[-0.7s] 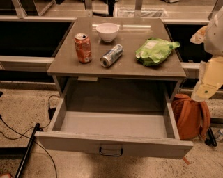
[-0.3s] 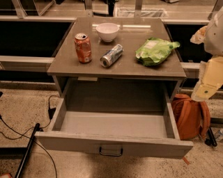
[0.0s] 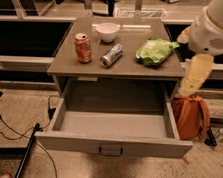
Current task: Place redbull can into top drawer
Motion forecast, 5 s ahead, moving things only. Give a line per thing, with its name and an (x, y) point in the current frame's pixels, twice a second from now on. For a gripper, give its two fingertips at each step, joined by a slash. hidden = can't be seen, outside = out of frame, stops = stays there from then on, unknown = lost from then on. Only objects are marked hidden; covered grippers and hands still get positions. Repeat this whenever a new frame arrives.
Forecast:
silver and blue Red Bull can: (111, 56) (111, 56) (111, 56) (111, 56) (111, 56) (111, 56) (112, 56) (111, 57) (114, 62) (117, 68) (115, 74)
robot gripper: (183, 94)/(179, 40) (155, 82)/(146, 38) (136, 72)/(125, 36) (126, 66)/(113, 35) (123, 66)/(105, 38) (120, 67)/(103, 47) (114, 66)/(103, 51) (110, 66)/(102, 53) (111, 71)/(105, 57) (111, 77)/(108, 62) (109, 83)/(107, 67)

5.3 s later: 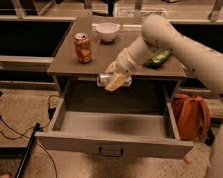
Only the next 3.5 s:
silver and blue Red Bull can: (114, 80) (121, 85) (130, 88) (127, 95) (124, 104) (122, 110) (121, 113) (120, 116)
robot gripper: (108, 89)/(106, 72) (113, 92)/(114, 76) (121, 94)/(124, 78) (118, 101)/(121, 85) (116, 111)/(118, 96) (115, 117)/(116, 102) (114, 118)/(116, 101) (114, 119)/(116, 99)

